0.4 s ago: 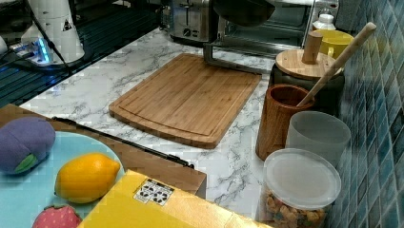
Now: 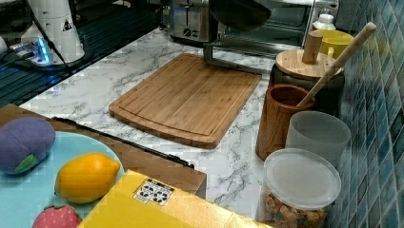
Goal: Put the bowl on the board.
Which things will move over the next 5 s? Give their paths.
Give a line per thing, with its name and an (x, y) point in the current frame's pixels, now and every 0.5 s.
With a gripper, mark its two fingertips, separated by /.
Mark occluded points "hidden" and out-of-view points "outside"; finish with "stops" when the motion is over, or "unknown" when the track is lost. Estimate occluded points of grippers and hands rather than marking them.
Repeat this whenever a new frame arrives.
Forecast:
black bowl: (240, 9) (226, 28) (212, 47) (201, 59) (191, 67) (182, 76) (177, 89) (174, 92) (171, 94) (168, 97) (168, 97)
robot gripper: outside outside (175, 51)/(179, 49) (169, 55)/(173, 53) (158, 62)/(162, 60) (149, 69)/(153, 68) (145, 81)/(149, 79) (141, 77)/(150, 78) (138, 73)/(151, 77) (135, 69)/(151, 75) (137, 68)/(154, 74)

